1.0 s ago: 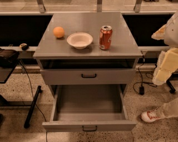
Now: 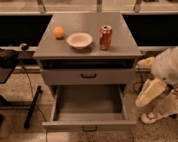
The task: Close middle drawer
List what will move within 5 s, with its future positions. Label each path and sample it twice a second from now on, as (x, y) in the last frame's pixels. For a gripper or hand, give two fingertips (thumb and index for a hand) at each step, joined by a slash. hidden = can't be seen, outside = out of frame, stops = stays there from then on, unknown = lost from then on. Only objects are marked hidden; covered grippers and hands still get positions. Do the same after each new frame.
robot gripper: (138, 63)/(138, 104) (129, 81)/(127, 119) (124, 87)/(125, 125) (125, 97)/(125, 133) (126, 108)/(125, 141) (121, 110)/(123, 141) (114, 119)/(118, 141) (108, 134)/(111, 141) (107, 140)/(107, 141) (103, 138)/(103, 140) (104, 136)/(104, 138)
human hand on the left: outside (162, 43)/(163, 39) (163, 40)/(166, 37) (164, 48)/(164, 45) (164, 56)/(163, 53) (170, 72)/(170, 69) outside outside outside outside outside

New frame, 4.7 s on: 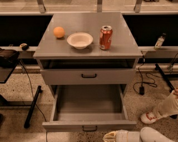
grey drawer with black handle: (89, 108) (89, 108) (89, 107) (89, 105) (89, 102) (89, 99) (89, 94) (89, 90) (89, 87) (89, 86) (89, 85)
robot gripper: (103, 137)/(103, 140) (105, 135)/(104, 137) (104, 131)/(103, 133) (102, 127)/(101, 129) (99, 123)/(98, 124) (96, 117)/(95, 119) (96, 110)/(95, 112) (95, 104)/(94, 106) (94, 101)/(93, 102) (94, 99)/(93, 101) (93, 102)/(93, 103)

